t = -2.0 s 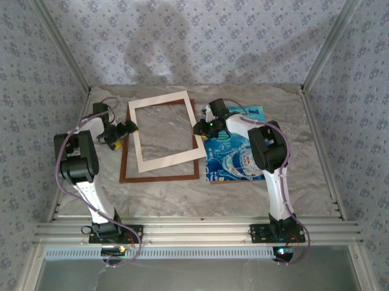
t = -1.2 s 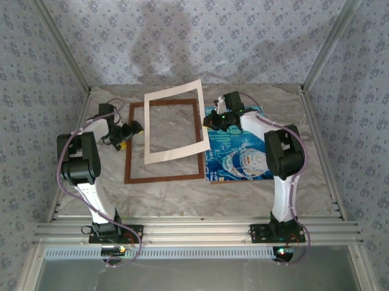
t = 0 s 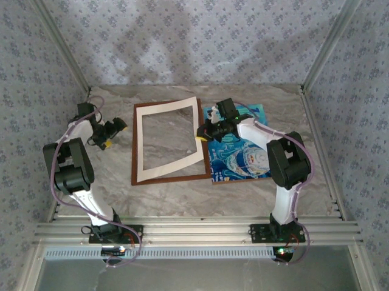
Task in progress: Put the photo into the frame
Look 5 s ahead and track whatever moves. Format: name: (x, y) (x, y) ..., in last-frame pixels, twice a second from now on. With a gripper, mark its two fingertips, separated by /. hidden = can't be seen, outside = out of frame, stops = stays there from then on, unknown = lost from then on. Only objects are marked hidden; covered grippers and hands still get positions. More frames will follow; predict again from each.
robot's left gripper: (112, 143)/(125, 129) (114, 141)/(127, 128) (115, 141)/(128, 128) (115, 141)/(128, 128) (116, 141)/(129, 128) (116, 141)/(129, 128) (116, 141)/(129, 128) (117, 141)/(130, 128) (117, 141)/(130, 128) (122, 136)/(135, 124) (145, 136)/(160, 125)
robot's right gripper: (196, 137)/(196, 137) (196, 139)/(196, 140) (192, 139)/(192, 139) (194, 135)/(194, 135) (192, 135)/(192, 135) (188, 139)/(192, 140) (188, 135)/(197, 138) (190, 140)/(204, 142) (200, 142)/(214, 145) (193, 147)/(206, 149) (201, 142)/(213, 146)

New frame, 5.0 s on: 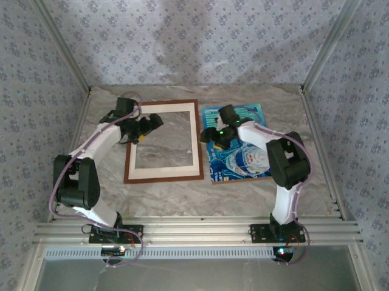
robot's left gripper: (145, 136)/(161, 125) (193, 132)/(210, 126) (221, 140)/(239, 138) (217, 147)/(235, 145) (217, 147)/(235, 145) (218, 147)/(236, 145) (218, 147)/(236, 146) (218, 148)/(236, 146) (218, 148)/(236, 146) (218, 147)/(236, 146) (213, 148)/(231, 149)
robot's right gripper: (202, 141)/(214, 146) (256, 140)/(267, 149) (269, 153)/(280, 163) (268, 162)/(280, 171) (263, 158)/(274, 168) (254, 152)/(264, 162) (252, 136)/(262, 148) (253, 124)/(262, 134) (253, 127)/(258, 133) (258, 136)/(260, 138) (259, 140)/(261, 142)

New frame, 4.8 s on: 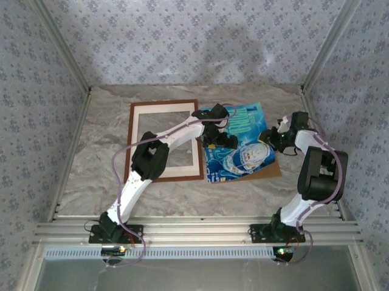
blue photo with white back: (236, 140) (234, 140) (235, 138) (237, 135) (237, 134) (237, 131) (238, 124) (214, 122) (184, 120) (174, 123) (175, 129)
robot's left gripper: (215, 148)/(233, 149) (213, 147)/(231, 150) (226, 144)/(242, 158) (237, 154)/(249, 172) (244, 157)/(248, 164) (248, 162)/(248, 162) (242, 143)/(242, 143) (192, 110)/(193, 110) (169, 127)/(169, 127) (161, 139)/(161, 139) (162, 148)/(162, 148)
robot's right gripper: (258, 139)/(261, 142) (260, 142)/(260, 142) (261, 137)/(261, 137) (261, 135)/(261, 135) (260, 136)/(261, 136) (260, 133)/(262, 137) (273, 111)/(281, 123) (255, 111)/(268, 123) (218, 131)/(234, 139) (203, 140)/(218, 148) (196, 141)/(204, 148)

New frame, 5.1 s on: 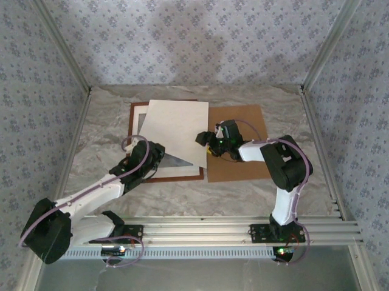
blue photo with white back: (175, 130) (172, 129) (170, 127) (158, 124) (141, 125) (134, 137) (144, 147) (151, 139) (159, 140) (162, 140) (162, 139)
robot's left gripper: (162, 148)/(162, 147) (161, 154)/(167, 143) (135, 154)/(144, 138) (112, 164)/(117, 145) (106, 171)/(109, 151) (102, 175)/(102, 156) (102, 173)/(102, 153) (104, 172)/(105, 153) (110, 170)/(113, 151) stops
robot's right gripper: (196, 140)/(203, 147) (201, 139)/(201, 139) (192, 126)/(192, 126) (168, 108)/(168, 108) (140, 104)/(140, 104) (139, 122)/(139, 122) (169, 140)/(169, 140) (177, 138)/(177, 138) (187, 140)/(187, 140) (190, 143)/(190, 143) (188, 140)/(188, 140)

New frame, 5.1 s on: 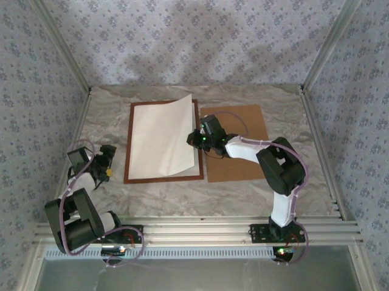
robot's left gripper: (111, 168)/(115, 150) (111, 168)/(115, 150) (111, 168)/(115, 150) (111, 168)/(115, 150) (111, 168)/(115, 149) (124, 152)/(135, 138) (160, 134)/(176, 126) (204, 132)/(221, 128) (204, 140)/(223, 139) (198, 140)/(217, 141) (202, 142)/(221, 142)
robot's right gripper: (188, 140)/(188, 140) (186, 141)/(186, 141) (184, 142)/(185, 142) (182, 140)/(192, 143) (192, 141)/(206, 143) (229, 143)/(245, 145) (251, 145)/(266, 151) (267, 144)/(280, 152) (265, 139)/(277, 146) (264, 139)/(277, 146) (258, 140)/(271, 145)

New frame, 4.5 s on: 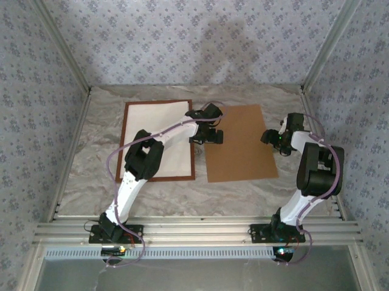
brown backing board: (237, 142) (237, 142) (236, 142) (236, 142) (236, 142) (237, 140) (222, 141) (213, 142) stops
robot's left gripper: (198, 140)/(217, 141) (202, 142)/(221, 142) (203, 142)/(222, 142) (204, 142)/(223, 142) (204, 142)/(223, 141) (205, 135)/(225, 135) (198, 137)/(218, 137) (185, 137)/(204, 135) (184, 139)/(204, 136) (181, 146)/(200, 144) (180, 146)/(199, 144)
robot's right gripper: (264, 139)/(277, 146) (258, 140)/(271, 145) (257, 140)/(270, 145) (257, 140)/(269, 145) (257, 140)/(269, 145) (257, 140)/(269, 145) (247, 139)/(259, 144) (234, 142)/(246, 146) (242, 141)/(254, 146) (244, 143)/(256, 148) (240, 143)/(251, 148)

